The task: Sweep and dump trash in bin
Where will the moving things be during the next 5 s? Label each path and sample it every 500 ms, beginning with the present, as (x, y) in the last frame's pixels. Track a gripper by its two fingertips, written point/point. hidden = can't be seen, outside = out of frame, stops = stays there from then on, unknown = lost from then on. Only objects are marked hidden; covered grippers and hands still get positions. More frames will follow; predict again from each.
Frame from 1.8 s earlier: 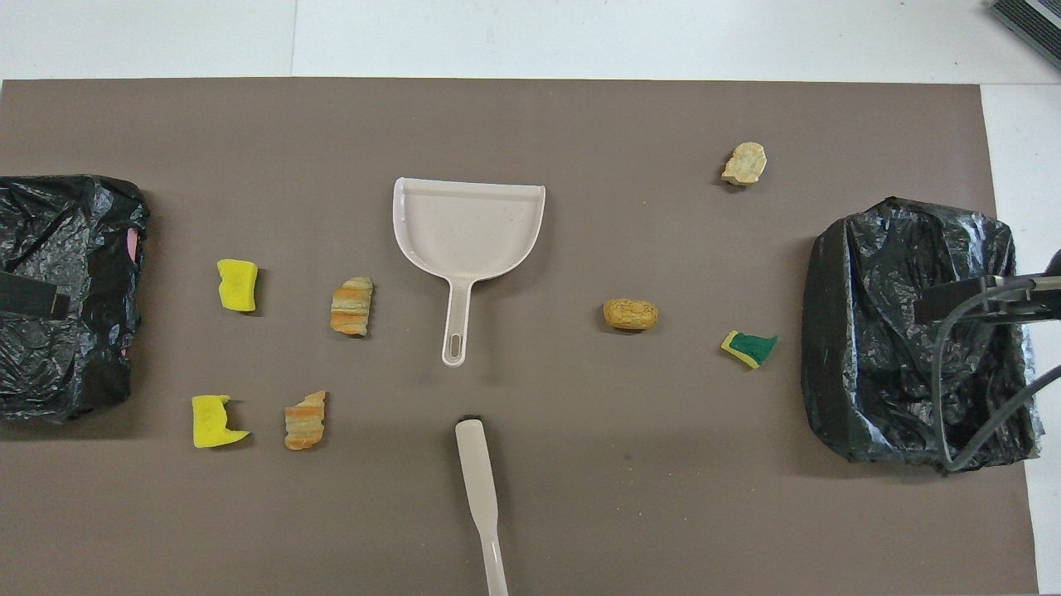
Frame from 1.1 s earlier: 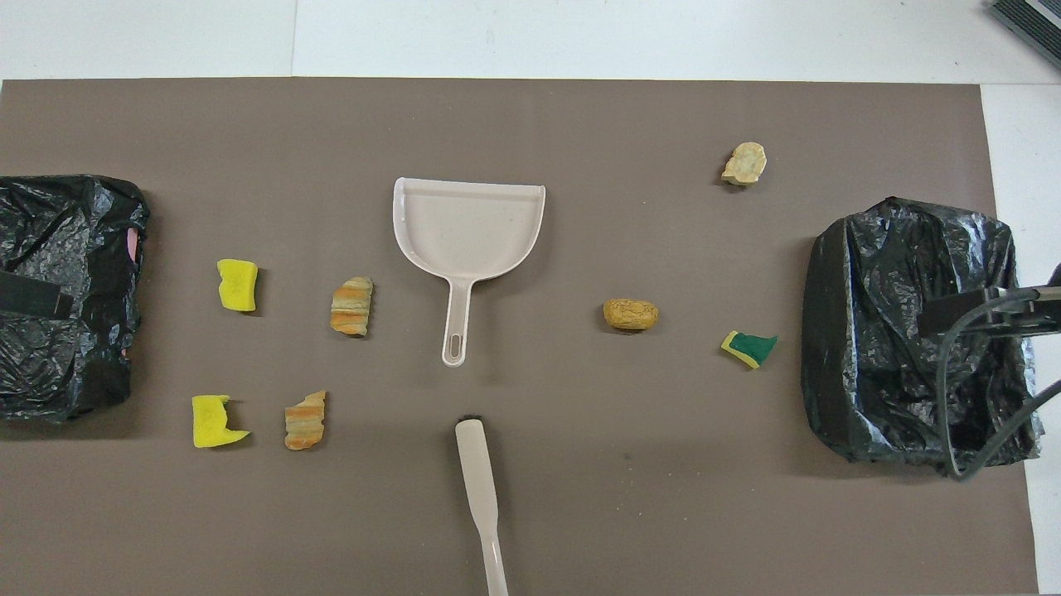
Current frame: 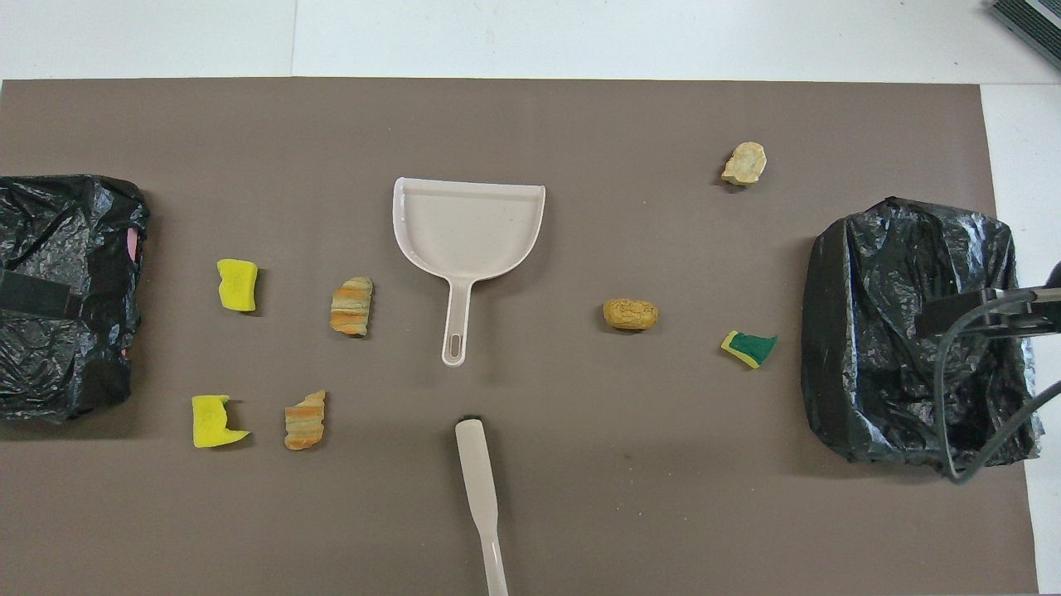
robot's left gripper: (66, 306)/outside (106, 317)/(7, 302) (194, 349)/(96, 335) (322, 408)/(232, 396) (417, 453)/(335, 444) (464, 494)/(388, 483) (510, 531)/(440, 524) (518, 545)/(453, 539) (537, 568)/(472, 565) (527, 568)/(469, 571) (513, 576)/(487, 579)
robot's right gripper: (1019, 325)/(924, 325) (1018, 326)/(923, 326) (1018, 327)/(923, 328) (1016, 329)/(921, 330) (1016, 331)/(922, 331) (1016, 335)/(922, 335) (1016, 335)/(922, 336) (1015, 338)/(922, 339) (1011, 334)/(918, 336) (922, 303)/(842, 312) (775, 278)/(705, 288)

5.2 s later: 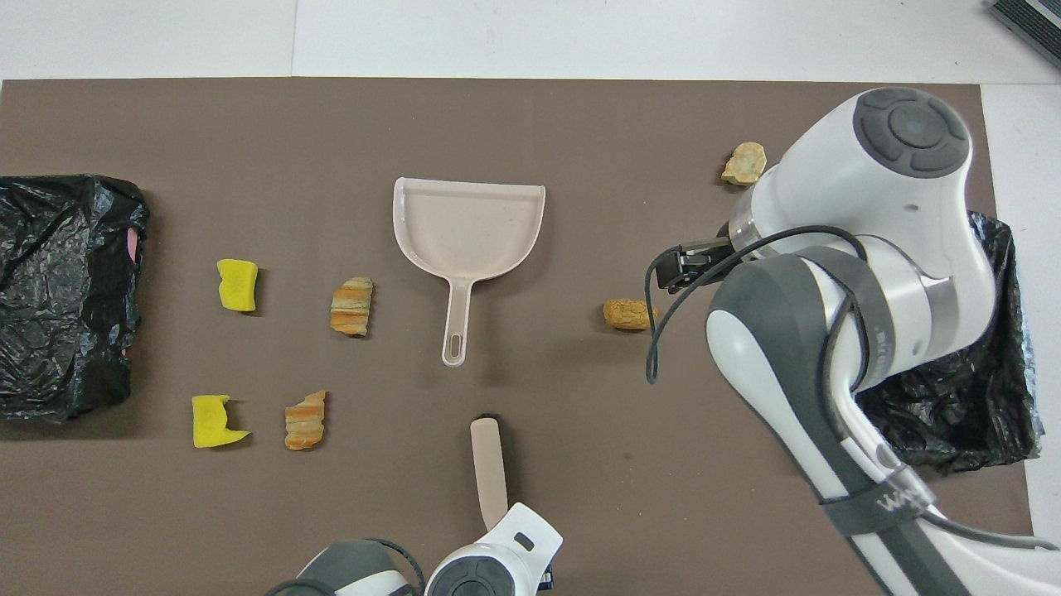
beige dustpan: (467, 242) (467, 242) (467, 242) (467, 242) (467, 242) (467, 242) (465, 242) (460, 242) (493, 222) (480, 217) (494, 220)
beige hand brush: (494, 507) (455, 521) (375, 513) (284, 497) (234, 504) (216, 499) (253, 474) (298, 446) (308, 431) (268, 388) (192, 327)
L-shaped yellow sponge piece: (215, 422) (215, 422) (215, 422) (215, 422) hidden hidden (239, 393) (273, 367) (297, 351) stops
golden croissant piece: (305, 421) (305, 421) (305, 421) (305, 421) (305, 421) (305, 421) (309, 416) (320, 403) (325, 388) stops
robot's left gripper: (513, 577)/(494, 580) outside (404, 580)/(385, 588) (312, 545)/(292, 556) (260, 556)/(240, 569) (256, 552)/(237, 566) (311, 507)/(295, 521) (348, 480)/(333, 493) (357, 474)/(341, 486) (306, 438)/(287, 446) (208, 383)/(187, 387)
robot's right gripper: (742, 277)/(672, 284) (681, 271)/(612, 269) (633, 266)/(566, 262) (585, 279)/(518, 270) (534, 303)/(469, 303) (514, 304)/(450, 308) (489, 324)/(440, 331) (477, 323)/(456, 326) (509, 299)/(487, 301) (520, 286)/(500, 295) (559, 270)/(543, 285)

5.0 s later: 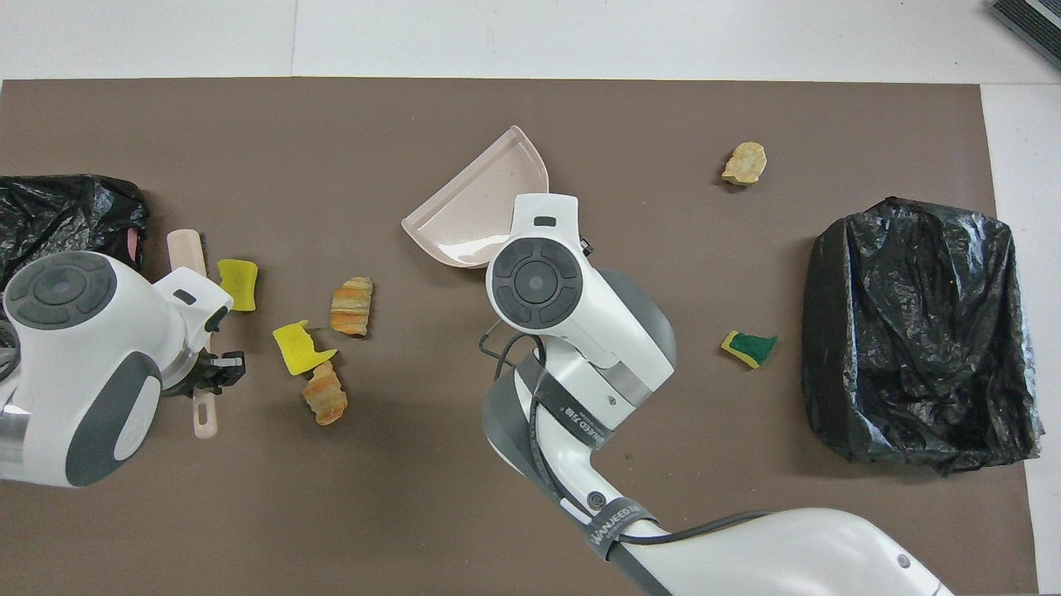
beige dustpan: (492, 217) (517, 256) (532, 293) (530, 313) (526, 327) (516, 330) stops
beige hand brush: (194, 326) (184, 335) (241, 358) (308, 369) (373, 381) (428, 395) (423, 398) (363, 436) (313, 466) (319, 466) (395, 440)
yellow sponge piece: (237, 285) (243, 287) (285, 300) (349, 312) (415, 322) (469, 333) (480, 330) stops
L-shaped yellow sponge piece: (300, 348) (300, 348) (308, 350) (358, 366) (414, 382) (460, 398) (460, 395) (455, 392) (454, 392) (454, 392) (470, 391)
striped bread piece: (351, 306) (351, 306) (358, 308) (399, 320) (450, 335) (498, 355) (509, 359) stops
golden croissant piece: (325, 394) (325, 394) (325, 394) hidden hidden hidden hidden hidden hidden (361, 402) (408, 387)
robot's left gripper: (216, 385)/(194, 389) (183, 394)/(162, 394) (238, 414)/(219, 413) (316, 436)/(297, 435) (378, 434)/(360, 434) (440, 458)/(422, 457) (445, 451)/(425, 451) (385, 497)/(364, 502) (332, 528)/(312, 538) (358, 514)/(340, 524) (431, 480)/(414, 487)
robot's right gripper: (555, 269)/(539, 284) (607, 274)/(599, 295) (623, 270)/(624, 292) (621, 283)/(625, 304) (619, 294)/(623, 316) (606, 301)/(610, 322) stops

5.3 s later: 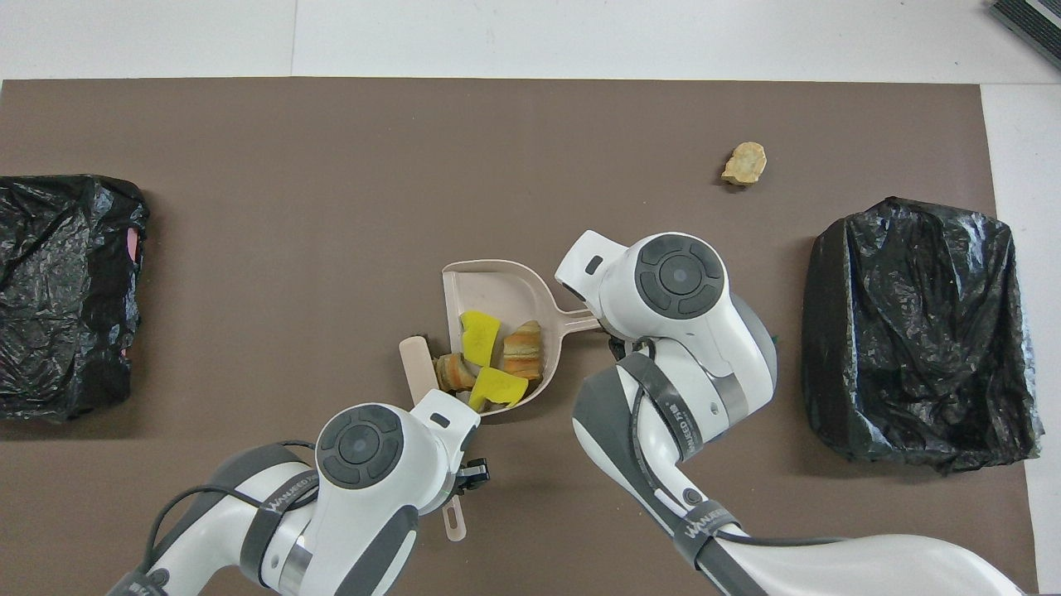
beige dustpan: (514, 333) (514, 333) (514, 333) (538, 319) (594, 281) (709, 266) (829, 264) (933, 280) (998, 300) (1030, 320) (1037, 330)
beige hand brush: (431, 432) (471, 432) (464, 451) (455, 476) (483, 522) (488, 528) (492, 527) stops
yellow sponge piece: (479, 338) (489, 329) (488, 331) (510, 314) (565, 276) (672, 261) (784, 259) (887, 273) (943, 293) (953, 311) (930, 313)
L-shaped yellow sponge piece: (497, 387) (532, 363) (533, 364) (555, 350) (613, 320) (727, 306) (844, 305) (949, 322) (1011, 337) (1021, 350) (989, 353)
striped bread piece: (522, 349) (529, 315) (529, 314) (553, 301) (612, 267) (721, 252) (834, 252) (938, 267) (995, 282) (1003, 297) (967, 293)
golden croissant piece: (456, 374) (492, 371) (488, 376) (507, 360) (557, 326) (665, 313) (778, 312) (880, 326) (940, 345) (954, 362) (914, 387)
robot's left gripper: (459, 485)/(442, 489) (495, 487)/(477, 490) (486, 507)/(467, 510) (474, 540)/(454, 544) outside outside outside outside (521, 594)/outside (505, 461)/(436, 462) (389, 363)/(309, 359)
robot's right gripper: (606, 303)/(610, 324) (607, 304)/(610, 325) (608, 303)/(612, 324) (634, 292)/(637, 314) (709, 265)/(710, 289) (833, 248)/(834, 273) (961, 250)/(962, 276) outside outside outside outside

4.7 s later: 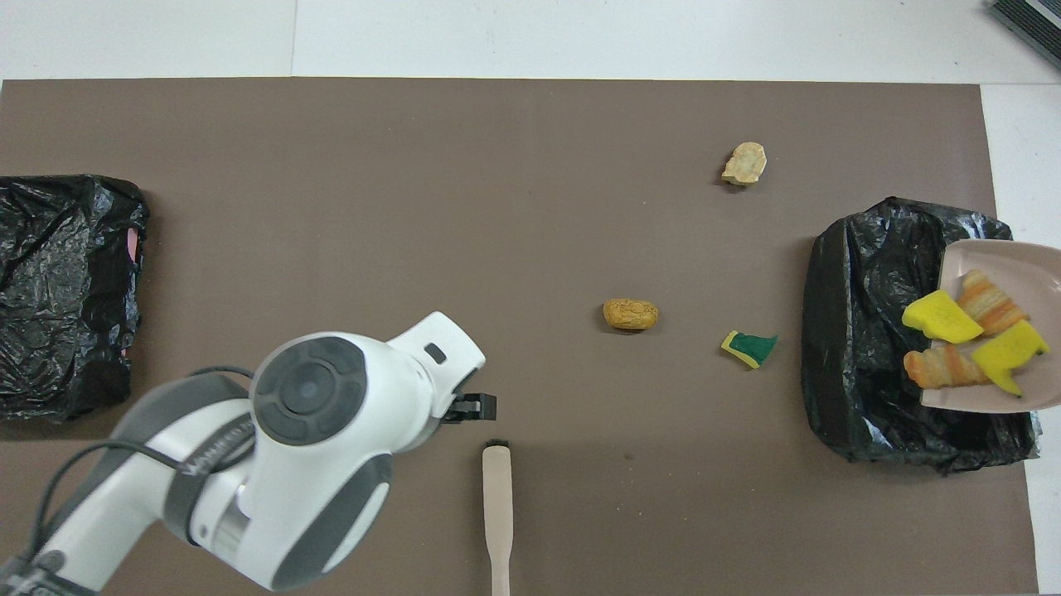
beige dustpan: (1031, 328) (1040, 332) (1056, 342) (1034, 344) (946, 311) (832, 271) (728, 212) (632, 214) (536, 221) (493, 226) (491, 228)
yellow sponge piece: (942, 316) (923, 311) (920, 312) (926, 319) hidden (930, 323) hidden hidden (930, 323) stops
L-shaped yellow sponge piece: (1008, 354) (979, 352) (947, 353) hidden hidden (961, 381) hidden hidden (961, 381) stops
striped bread piece: (990, 303) (955, 287) (944, 284) (954, 287) hidden (960, 290) hidden hidden (960, 290) stops
golden croissant piece: (943, 368) (898, 397) (885, 406) (885, 406) (885, 406) (885, 406) hidden hidden (885, 406) stops
robot's left gripper: (472, 407)/(401, 407) (342, 351)/(257, 346) (157, 347)/(57, 337) (135, 324)/(36, 312) (128, 320)/(29, 305) (132, 321)/(33, 305) (133, 321)/(33, 304) (130, 321)/(30, 304) (129, 320)/(29, 304) (115, 319)/(15, 305) (113, 319)/(12, 305)
robot's right gripper: outside outside outside outside outside (959, 339)/(937, 360) (800, 303)/(773, 311) (641, 301)/(616, 304) (549, 310)/(525, 311) (494, 314)/(473, 313) (515, 308)/(451, 305)

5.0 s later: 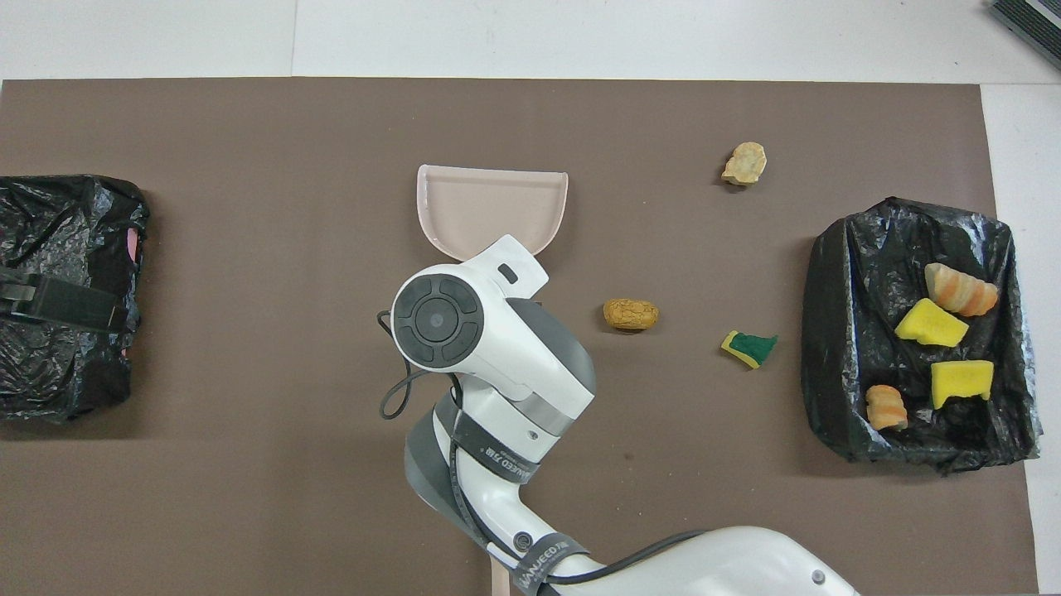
beige dustpan: (491, 228) (491, 228) (491, 228) (491, 228) (491, 228) (491, 228) (491, 228) (491, 228) (501, 224) (494, 253) (457, 293)
beige hand brush: (499, 528) (499, 528) (499, 528) (499, 528) (499, 528) (499, 528) (507, 529) (523, 531) (584, 519) (654, 487) (734, 442)
robot's left gripper: (113, 319)/(12, 305) (120, 322)/(19, 307) (202, 290)/(107, 268) (420, 292)/(342, 273) (517, 306)/(450, 295) (516, 324)/(455, 315) (515, 315)/(458, 305) (504, 306)/(466, 298) (486, 296)/(466, 289) (454, 313)/(436, 299) (376, 332)/(365, 310)
robot's right gripper: (516, 308)/(452, 305) (545, 337)/(474, 331) (568, 428)/(493, 421) (556, 504)/(484, 496) (536, 560)/(468, 551) (536, 589)/(472, 582) (519, 586)/(490, 583) (520, 587)/(502, 584) (589, 575)/(569, 572) (660, 543)/(640, 541) (746, 484)/(725, 481)

